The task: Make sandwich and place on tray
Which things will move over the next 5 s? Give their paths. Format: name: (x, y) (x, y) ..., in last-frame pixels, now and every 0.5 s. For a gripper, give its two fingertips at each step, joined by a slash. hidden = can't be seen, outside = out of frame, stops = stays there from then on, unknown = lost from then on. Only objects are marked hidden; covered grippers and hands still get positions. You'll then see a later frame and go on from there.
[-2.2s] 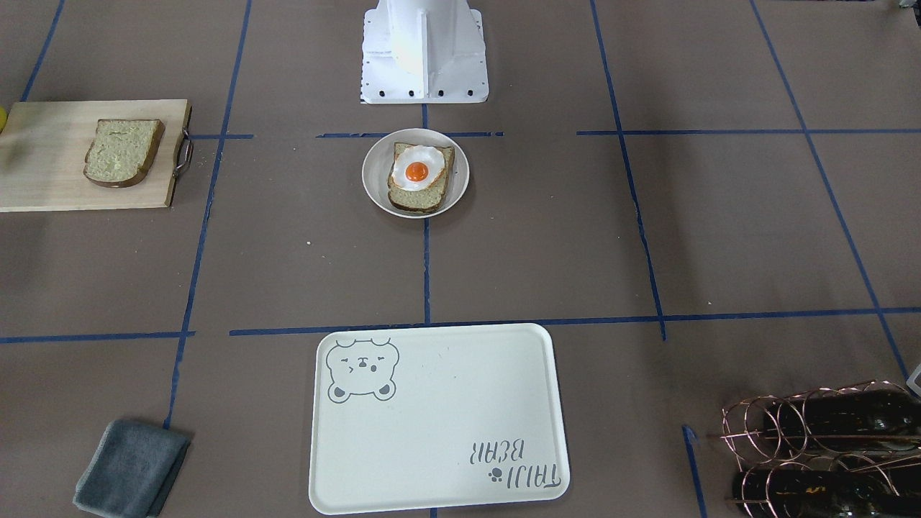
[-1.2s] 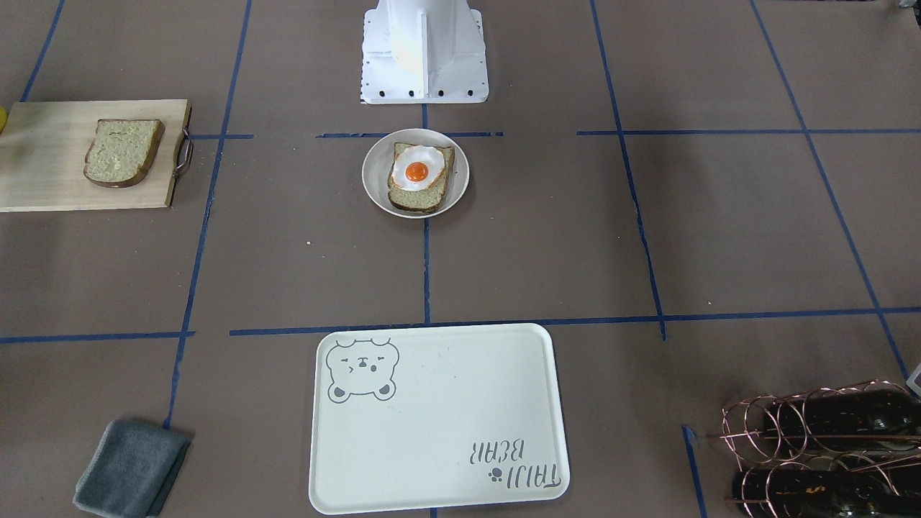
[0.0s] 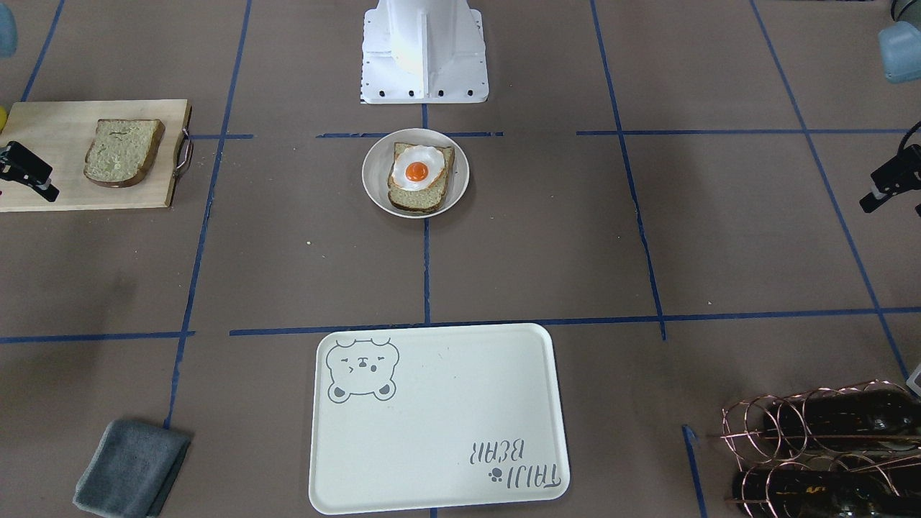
robot's left gripper: (917, 214)/(866, 208) (789, 207)/(745, 201) (681, 205)/(639, 201) (649, 203)/(606, 200) stops
robot's right gripper: (51, 199)/outside (101, 177)/(51, 176) (98, 157)/(49, 158) (101, 153)/(54, 156) (103, 153)/(68, 156) (109, 152)/(81, 154) (105, 152)/(83, 154) (104, 152)/(85, 154) (103, 152)/(84, 154) (98, 153)/(93, 153) (109, 147)/(105, 147)

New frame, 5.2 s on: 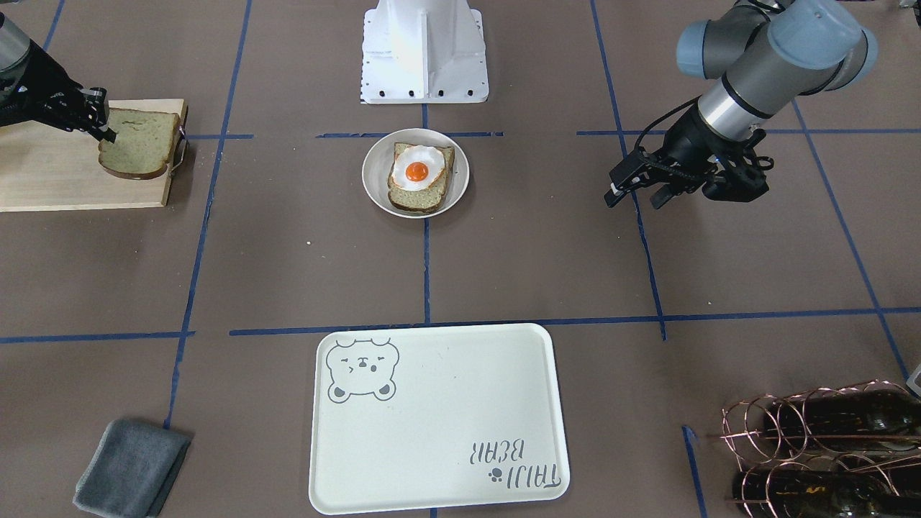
plain bread slice: (140, 142) (177, 140) (251, 147) (329, 155) (407, 163) (416, 167) stops
robot's left gripper: (651, 205)/(609, 203) (651, 207)/(609, 206) (653, 211)/(611, 210) (654, 217)/(613, 215) (654, 218)/(614, 216) (654, 218)/(613, 216) (651, 219)/(610, 218) (614, 213)/(573, 210) (551, 195)/(509, 195) (509, 174)/(473, 175) (489, 165)/(461, 166)
robot's right gripper: (114, 141)/(109, 142) (149, 139)/(145, 141) (270, 158)/(267, 160) (372, 152)/(369, 153) (395, 161)/(391, 162) (394, 166)/(389, 167) (399, 167)/(370, 172) (382, 168)/(332, 169) (327, 169)/(269, 170) (278, 178)/(217, 183) (243, 182)/(180, 190)

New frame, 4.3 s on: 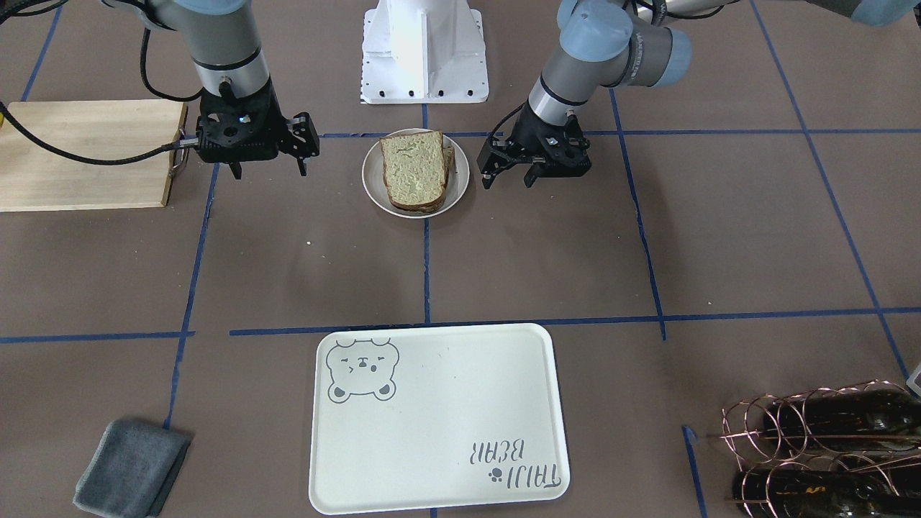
plain bread slice: (414, 170) (414, 170) (414, 170) (413, 171) (409, 174) (401, 171) (396, 178) (407, 209) (423, 281) (434, 356) (439, 384)
round white plate: (416, 173) (416, 173) (416, 173) (415, 174) (413, 176) (405, 172) (399, 179) (407, 210) (419, 278) (428, 349) (433, 377)
bread slice with fried egg: (419, 177) (419, 177) (419, 177) (418, 178) (416, 180) (408, 176) (402, 183) (410, 213) (423, 280) (430, 351) (435, 377)
robot's left gripper: (525, 184)/(486, 185) (496, 166)/(464, 166) (484, 168)/(459, 169) (477, 175)/(458, 176) (467, 175)/(464, 175) (458, 166)/(456, 166) (438, 152)/(436, 152) (455, 185)/(453, 185) (467, 249)/(465, 250) (471, 303)/(469, 304) (474, 346)/(472, 348)
robot's right gripper: (300, 174)/(240, 177) (256, 181)/(194, 188) (234, 183)/(171, 191) (229, 183)/(166, 191) (227, 184)/(163, 191) (207, 187)/(142, 196) (184, 191)/(118, 200) (106, 190)/(35, 201) outside outside outside

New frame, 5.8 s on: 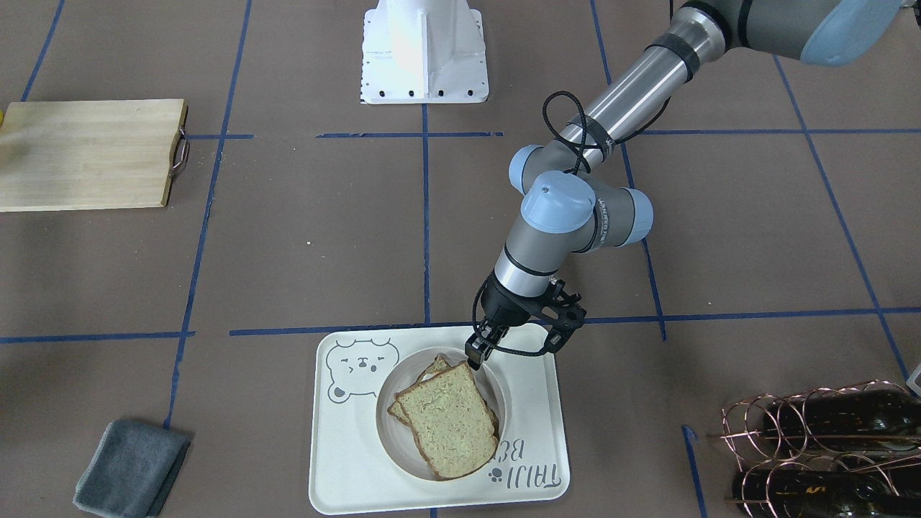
robot's left gripper: (479, 359)/(476, 363) (535, 310)/(507, 335) (603, 251)/(562, 266) (736, 232)/(682, 239) outside/(855, 222) outside outside outside outside stops

